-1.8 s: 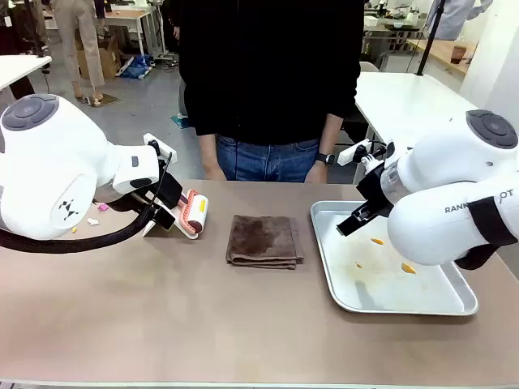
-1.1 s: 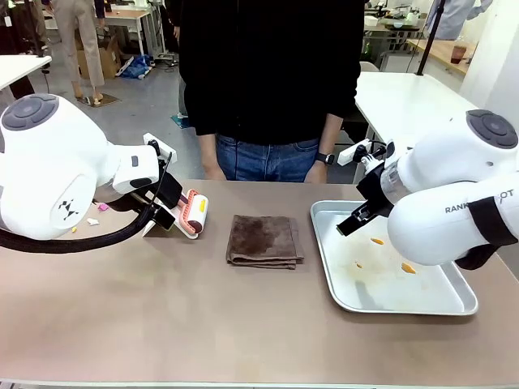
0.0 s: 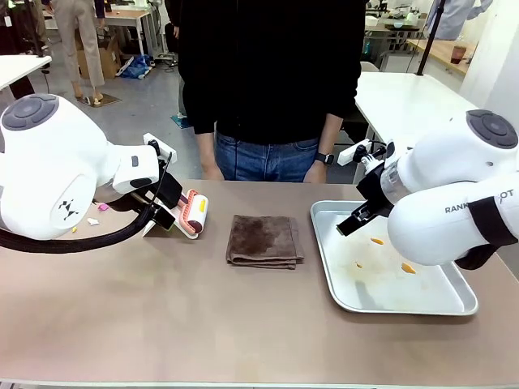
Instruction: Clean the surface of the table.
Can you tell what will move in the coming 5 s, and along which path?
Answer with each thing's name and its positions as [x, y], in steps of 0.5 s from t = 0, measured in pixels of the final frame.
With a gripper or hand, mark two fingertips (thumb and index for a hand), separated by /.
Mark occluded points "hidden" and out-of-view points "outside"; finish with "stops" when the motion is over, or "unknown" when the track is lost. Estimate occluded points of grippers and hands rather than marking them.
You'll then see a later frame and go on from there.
robot's left gripper: [169, 228]/[141, 210] [164, 219]/[135, 203] [135, 186]/[106, 176] [37, 182]/[35, 186] [13, 174]/[27, 189] [34, 177]/[43, 194] [30, 177]/[36, 194] [32, 178]/[38, 194] [64, 152]/[62, 165] [163, 141]/[143, 153] [142, 150]/[115, 162]
robot's right gripper: [366, 212]/[340, 230] [371, 206]/[343, 221] [406, 196]/[376, 199] [467, 172]/[451, 147] outside [504, 216]/[515, 183] [503, 221]/[511, 188] [499, 218]/[502, 187] [437, 177]/[421, 156] [342, 192]/[311, 186] [327, 206]/[292, 199]

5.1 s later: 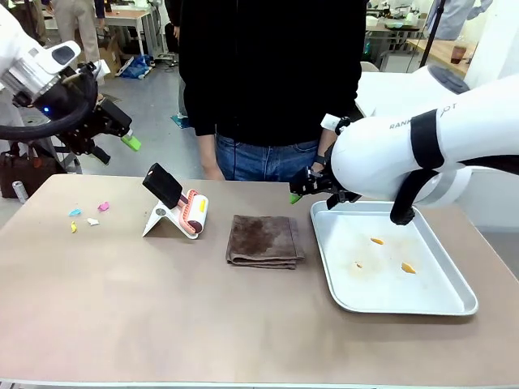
pink lint roller with black handle: [178, 199] [178, 199] [178, 199] [178, 199] [178, 199] [178, 199] [178, 200] [178, 200] [178, 197] [178, 192] [178, 188]
hand on the left: [224, 186]/[217, 197] [223, 186]/[216, 197] [224, 186]/[217, 197] [227, 185]/[220, 197] [233, 185]/[226, 196] [239, 184]/[233, 195] [237, 183]/[231, 194] [231, 182]/[224, 193] stops
robot's left gripper: [139, 150]/[112, 163] [144, 152]/[117, 164] [154, 166]/[125, 179] [163, 175]/[134, 188] [165, 176]/[137, 191] [170, 176]/[143, 191] [173, 178]/[146, 193] [165, 188]/[162, 190] [164, 186]/[155, 191] [164, 185]/[157, 189] [163, 175]/[157, 179]
robot's right gripper: [326, 206]/[292, 199] [325, 206]/[291, 199] [305, 230]/[273, 221] [304, 240]/[270, 235] [303, 239]/[269, 236] [303, 239]/[268, 237] [299, 240]/[265, 238] [287, 246]/[283, 246] [289, 244]/[277, 243] [284, 243]/[280, 243] [281, 240]/[278, 239]

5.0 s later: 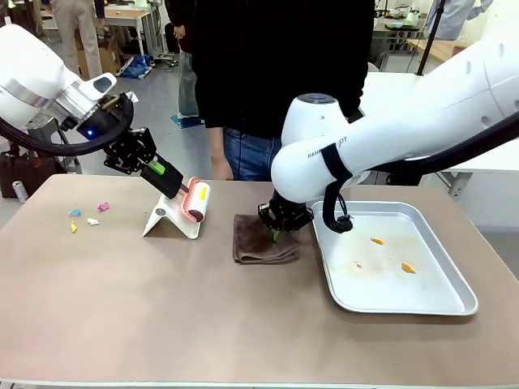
pink lint roller with black handle: [178, 188] [173, 178] [152, 173] [131, 167] [110, 162] [72, 158] [24, 166] [9, 170] [0, 172] stops
brown cloth: [265, 240] [259, 227] [258, 220] [257, 214] [257, 207] [305, 204] [389, 193] [418, 188] [435, 186] stops
hand on the left: [233, 180]/[226, 191] [233, 180]/[226, 191] [232, 181]/[226, 192] [231, 182]/[225, 193] [231, 183]/[224, 194] [231, 183]/[224, 194] [231, 183]/[225, 194] [231, 184]/[224, 195] [230, 184]/[224, 195] [230, 185]/[223, 196] [208, 174]/[196, 185]
robot's left gripper: [163, 175]/[157, 179] [153, 166]/[149, 171] [99, 151]/[98, 160] [102, 153]/[101, 162] [88, 150]/[87, 159] [37, 146]/[39, 156] outside outside stops
robot's right gripper: [281, 240]/[278, 239] [272, 222]/[269, 220] [272, 222]/[269, 220] [270, 221]/[267, 219] [258, 206]/[256, 204] [309, 193]/[308, 190] [404, 176]/[405, 172] [452, 168]/[453, 164] [449, 170]/[451, 166] stops

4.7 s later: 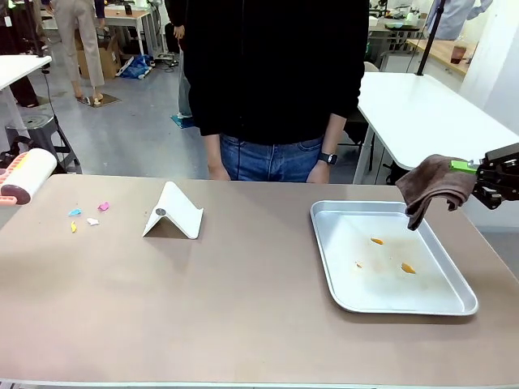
pink lint roller with black handle: [0, 174] [0, 174] [0, 174] [0, 174] [0, 174] [2, 183] [9, 192] [17, 202] [25, 207] [35, 206] [51, 204]
hand on the left: [230, 185]/[223, 196] [193, 166]/[178, 177] [157, 148]/[133, 159] [147, 151]/[120, 162] [144, 159]/[114, 171] [144, 159]/[115, 171] [144, 159]/[116, 172] [146, 159]/[117, 172] [147, 160]/[119, 173] [173, 169]/[152, 181] [207, 186]/[199, 197]
hand on the right: [307, 186]/[313, 197] [305, 186]/[312, 198] [304, 187]/[310, 198] [304, 188]/[310, 199] [304, 188]/[311, 199] [304, 188]/[311, 199] [302, 187]/[309, 199] [301, 187]/[308, 198] [300, 186]/[307, 198] [296, 186]/[303, 197] [294, 187]/[301, 198]
robot's left gripper: outside outside outside outside outside outside outside outside outside [6, 199]/[2, 206] [26, 197]/[23, 203]

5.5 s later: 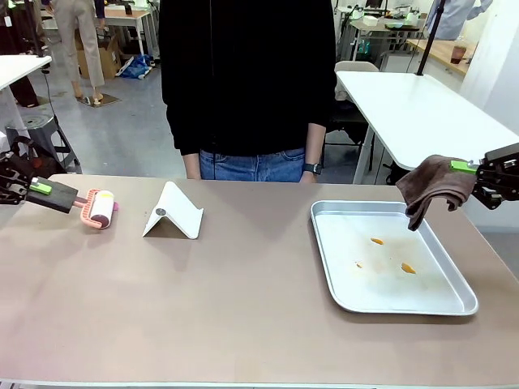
pink lint roller with black handle: [71, 202] [54, 190] [36, 179] [20, 176] [6, 185] [9, 182] [23, 169] [37, 157] [80, 157] [142, 165] [161, 166]
hand on the left: [202, 195]/[195, 206] [203, 191]/[197, 202] [205, 187]/[198, 198] [207, 185]/[200, 196] [209, 184]/[202, 195] [212, 184]/[204, 196] [214, 185]/[207, 196] [217, 185]/[210, 197] [220, 186]/[212, 197] [222, 186]/[215, 197] [224, 185]/[217, 196]
hand on the right: [298, 194]/[304, 204] [294, 188]/[300, 200] [289, 183]/[297, 195] [289, 180]/[296, 192] [293, 182]/[301, 193] [297, 183]/[304, 194] [301, 184]/[308, 195] [304, 185]/[311, 196] stops
robot's left gripper: [47, 193]/[44, 200] [59, 191]/[56, 197] [33, 169]/[31, 176] outside outside outside outside outside [39, 131]/[35, 138] [122, 145]/[114, 150] [149, 146]/[141, 152]

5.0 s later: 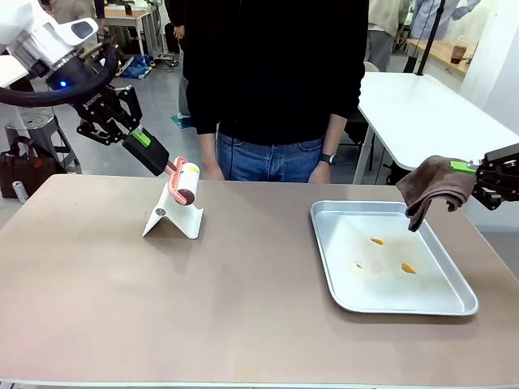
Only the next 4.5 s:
pink lint roller with black handle: [161, 166] [165, 172] [167, 182] [169, 187] [147, 182] [108, 173] [69, 164] [66, 159] stops
brown cloth: [434, 186] [434, 186] [434, 186] [434, 186] [434, 187] [434, 187] [434, 187] [430, 194] [393, 234] [372, 255]
hand on the left: [224, 185]/[217, 196] [225, 184]/[218, 196] [248, 173]/[246, 184] [255, 174]/[255, 184] [238, 184]/[232, 194] [234, 185]/[227, 196] [230, 185]/[223, 197] stops
robot's left gripper: [149, 146]/[141, 152] [149, 149]/[142, 154] [155, 165]/[147, 169] [161, 168]/[153, 172] [162, 171]/[154, 175] [132, 142]/[127, 149] [43, 144]/[43, 154] [32, 149]/[32, 158] stops
robot's right gripper: [448, 171]/[450, 167] [448, 171]/[450, 167] [448, 171]/[450, 167] [448, 171]/[450, 167] [448, 171]/[450, 167] [448, 171]/[450, 168] [448, 172]/[449, 168] [446, 173]/[448, 169] [395, 225]/[394, 223] [373, 243]/[371, 241]

